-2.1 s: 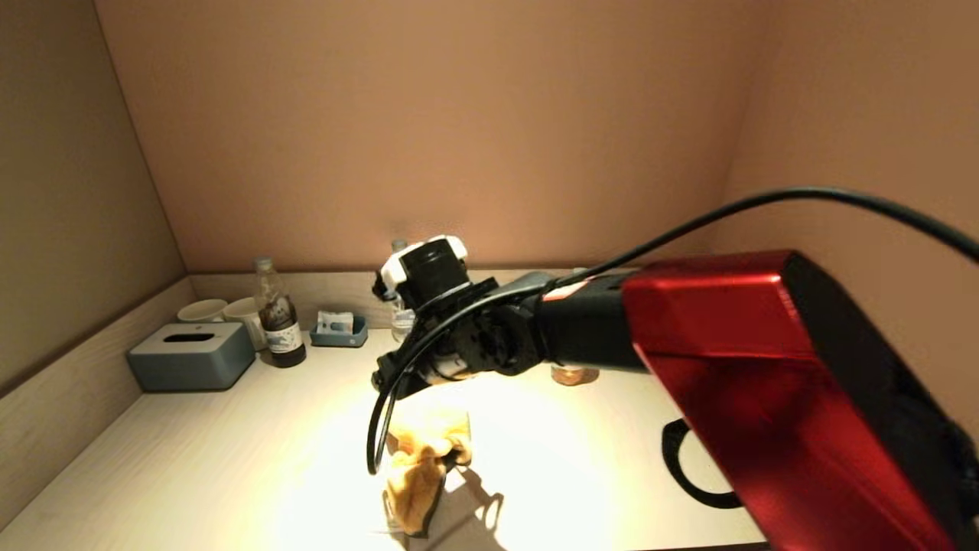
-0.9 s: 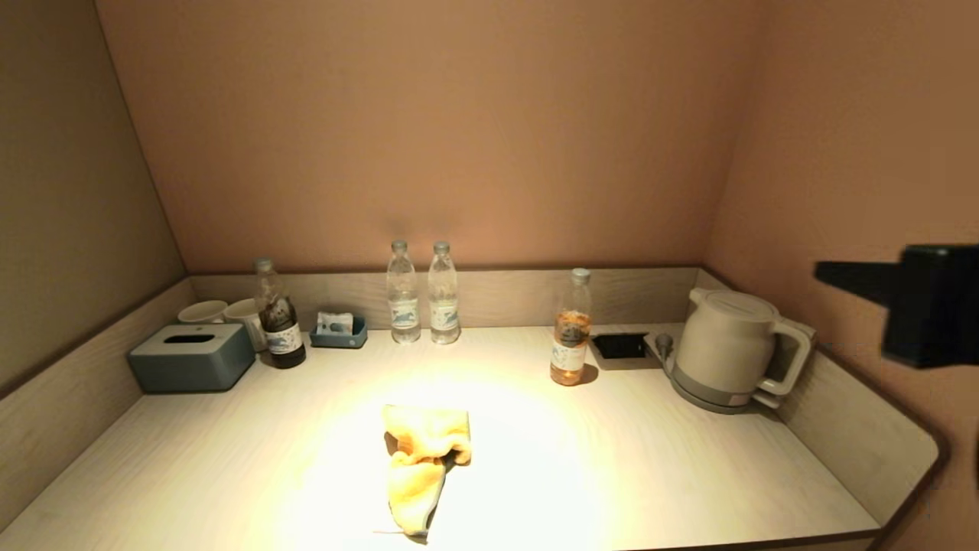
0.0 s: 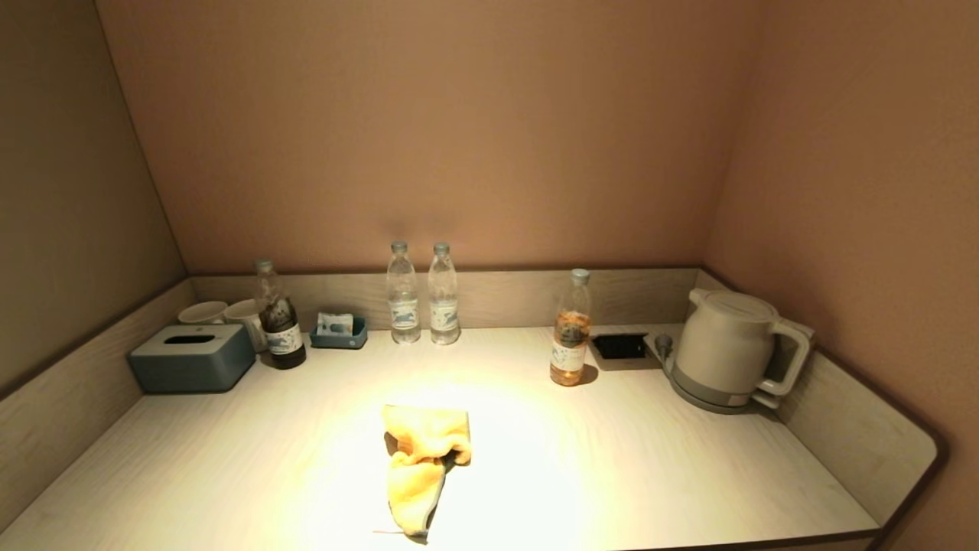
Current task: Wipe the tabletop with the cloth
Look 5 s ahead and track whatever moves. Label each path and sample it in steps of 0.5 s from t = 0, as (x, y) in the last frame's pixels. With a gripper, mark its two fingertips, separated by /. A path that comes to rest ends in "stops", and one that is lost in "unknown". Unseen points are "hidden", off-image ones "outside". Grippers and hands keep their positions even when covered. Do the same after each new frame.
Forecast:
robot's left gripper: outside outside outside outside outside outside outside outside (95, 391)/(98, 390) (293, 398)/(296, 398) (367, 394)/(369, 394)

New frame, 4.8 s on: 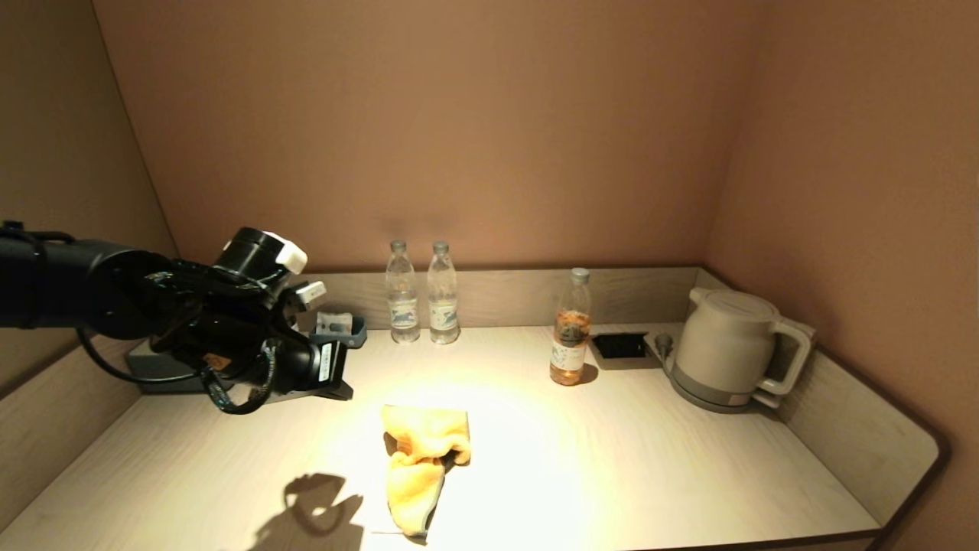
orange cloth: (424, 461) (424, 461) (424, 461) (424, 461) (424, 461) (422, 462) (418, 464) (372, 441) (327, 418) (310, 428) (327, 435)
robot's left gripper: (347, 390)/(349, 389) (375, 398)/(393, 395) (375, 418)/(421, 408) (385, 429)/(442, 420) (380, 435)/(442, 430) (390, 435)/(428, 434) (410, 435)/(413, 435) (391, 416)/(393, 415) (315, 369)/(318, 368) (302, 391)/(305, 390) (327, 409)/(330, 408)

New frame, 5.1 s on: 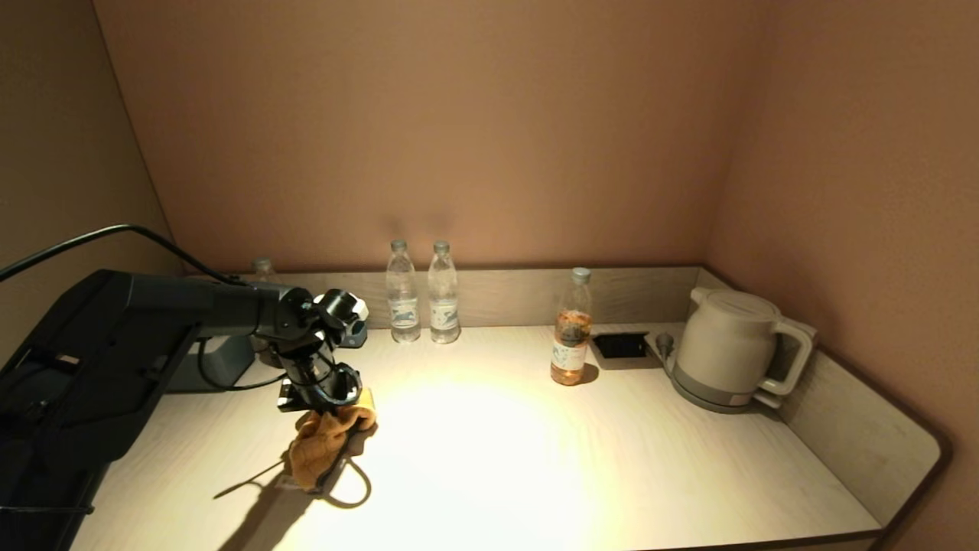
orange cloth: (329, 436) (347, 453) (303, 493) (309, 472) (316, 451) (348, 437) (366, 414) (358, 388) (348, 378) (339, 387) (353, 413)
robot's left gripper: (335, 411)/(337, 410) (355, 432)/(358, 432) (298, 470)/(301, 470) (263, 431)/(267, 431) (308, 409)/(311, 409) (353, 411)/(356, 411) (371, 379)/(374, 379) (354, 364)/(357, 364) (342, 356)/(345, 356) (334, 370)/(336, 370) (342, 396)/(345, 396)

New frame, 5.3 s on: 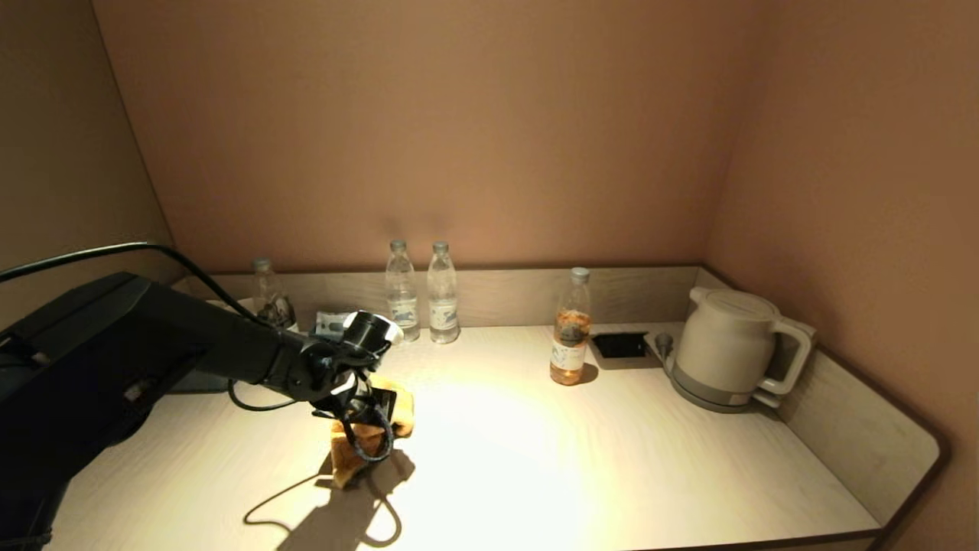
orange cloth: (370, 432) (399, 481) (398, 505) (297, 470) (201, 432) (102, 415) (87, 456) (93, 467) stops
robot's left gripper: (366, 405)/(368, 405) (403, 445)/(406, 446) (388, 477)/(391, 478) (275, 430)/(279, 430) (174, 367)/(178, 367) (84, 374)/(88, 373) (84, 414)/(88, 414) (80, 430)/(112, 425) (51, 411)/(123, 399) (49, 347)/(142, 338) (74, 307)/(139, 301)

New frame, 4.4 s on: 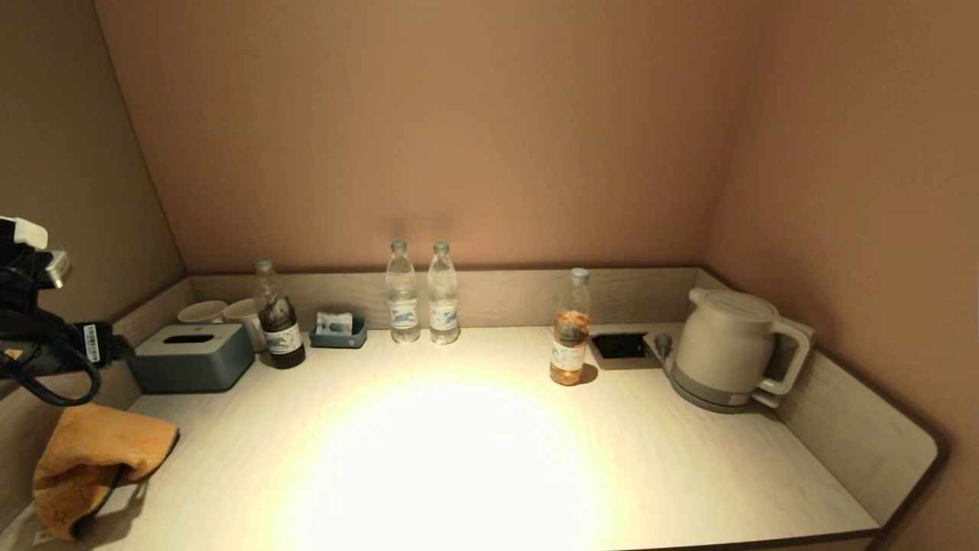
robot's left gripper: (44, 360)/(134, 349) (68, 314)/(146, 307) (69, 269)/(73, 269) outside outside outside outside outside outside outside outside

